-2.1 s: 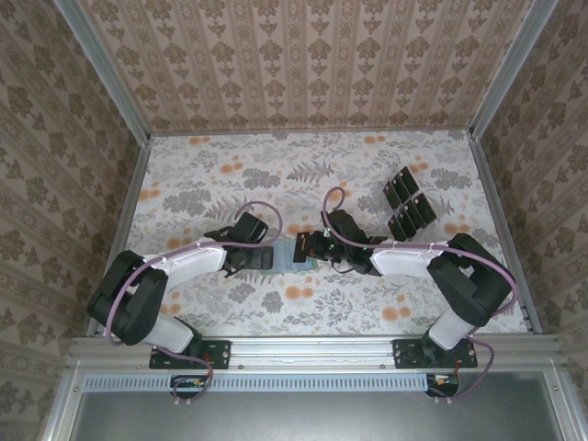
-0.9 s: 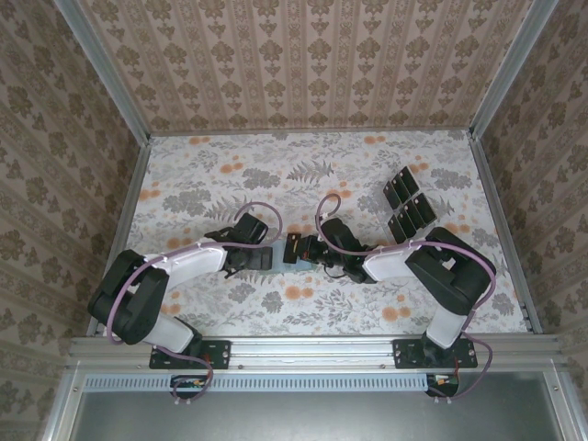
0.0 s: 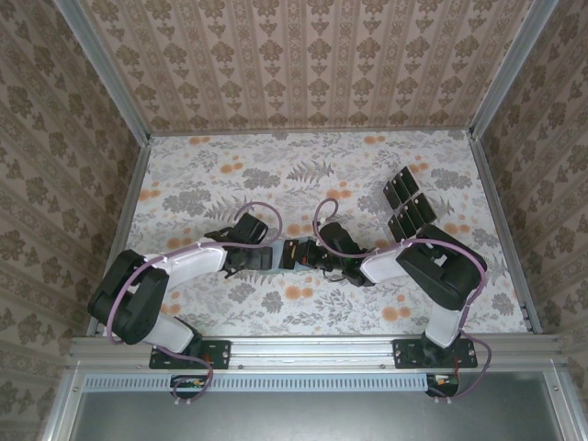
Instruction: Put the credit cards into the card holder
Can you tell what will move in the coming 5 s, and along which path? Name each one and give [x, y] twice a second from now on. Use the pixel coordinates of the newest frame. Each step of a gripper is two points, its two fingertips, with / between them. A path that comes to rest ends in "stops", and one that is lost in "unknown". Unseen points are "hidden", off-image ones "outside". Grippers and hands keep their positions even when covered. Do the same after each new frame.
robot's right gripper: [293, 253]/[293, 253] [295, 255]/[295, 255] [293, 255]/[293, 255] [291, 255]/[291, 255] [288, 254]/[288, 254] [288, 253]/[296, 255] [291, 252]/[302, 254] [289, 249]/[301, 252] [281, 252]/[293, 254] [278, 255]/[291, 257] [291, 249]/[295, 250]

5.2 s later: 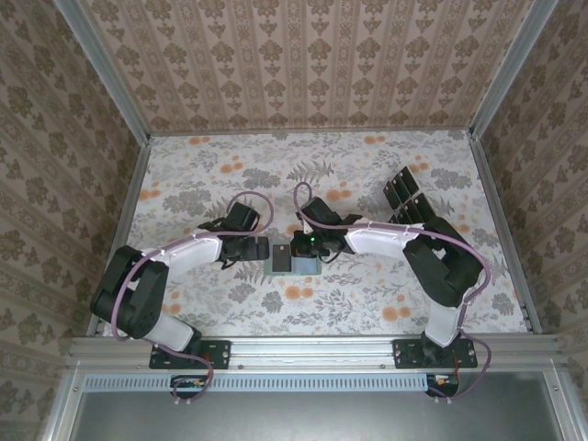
robot's left gripper: [229, 252]/[260, 250] [230, 254]/[260, 252] [230, 254]/[261, 253] [230, 254]/[261, 253] [228, 246]/[260, 244] [232, 246]/[264, 244] [237, 249]/[269, 248] [239, 252]/[271, 252] [245, 257]/[277, 259] [258, 259]/[289, 263] [263, 258]/[293, 262]
robot's right gripper: [293, 251]/[293, 251] [293, 255]/[293, 255] [290, 255]/[290, 255] [289, 255]/[290, 255] [285, 239]/[300, 239] [299, 256]/[314, 256] [294, 248]/[308, 247] [299, 252]/[314, 250] [291, 250]/[306, 251] stops

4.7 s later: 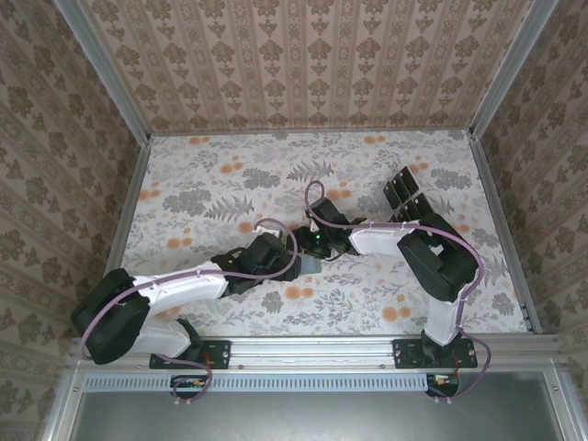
robot's left gripper: [263, 257]/[294, 262] [260, 258]/[291, 263] [258, 260]/[289, 264] [258, 260]/[289, 264] [258, 260]/[289, 264] [258, 260]/[289, 263] [255, 254]/[286, 257] [237, 249]/[269, 248] [230, 250]/[261, 247] [239, 246]/[270, 246] [239, 245]/[270, 245]
robot's right gripper: [289, 247]/[302, 251] [289, 246]/[302, 251] [294, 240]/[307, 245] [297, 248]/[311, 253] [295, 249]/[308, 253] [292, 249]/[305, 253] [288, 247]/[300, 251] [264, 240]/[277, 244] [267, 232]/[281, 235] [353, 209]/[370, 211] [374, 217]/[385, 214]

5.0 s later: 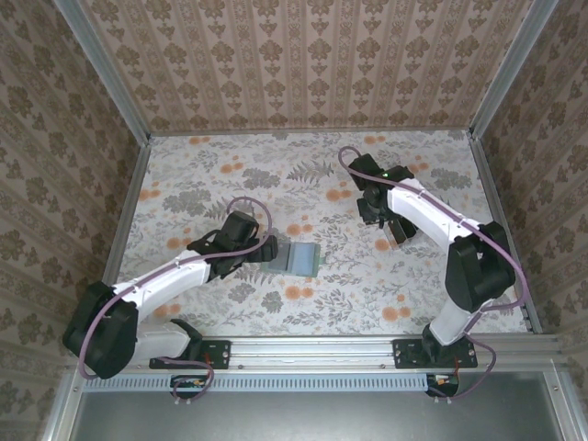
black credit card: [397, 230] [397, 230] [396, 230] [391, 227] [378, 222] [363, 220] [348, 217] [331, 223] [312, 240] [292, 257] [299, 256]
robot's right gripper: [374, 217]/[385, 214] [391, 221]/[401, 219] [395, 230]/[403, 228] [395, 232]/[403, 230] [394, 231]/[402, 230] [396, 230]/[397, 230] [388, 212]/[388, 212] [310, 234]/[310, 234] [293, 248]/[293, 248] [298, 257]/[298, 257] [307, 256]/[307, 256]

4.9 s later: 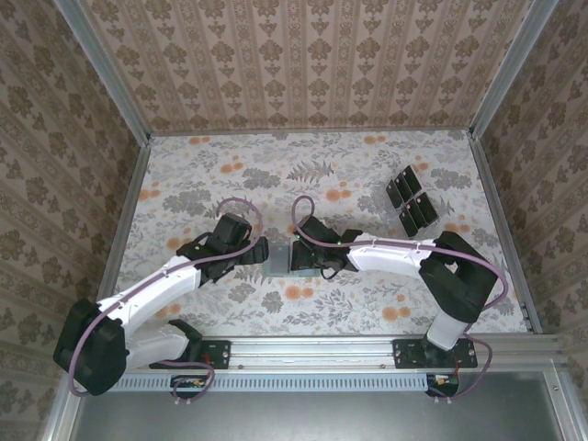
robot's left gripper: [228, 248]/[260, 246] [237, 254]/[269, 254] [243, 260]/[275, 261] [241, 260]/[272, 261] [239, 258]/[270, 259] [237, 260]/[269, 261] [236, 260]/[268, 261] [234, 259]/[266, 260] [229, 257]/[261, 258] [230, 256]/[263, 257] [236, 260]/[268, 263]

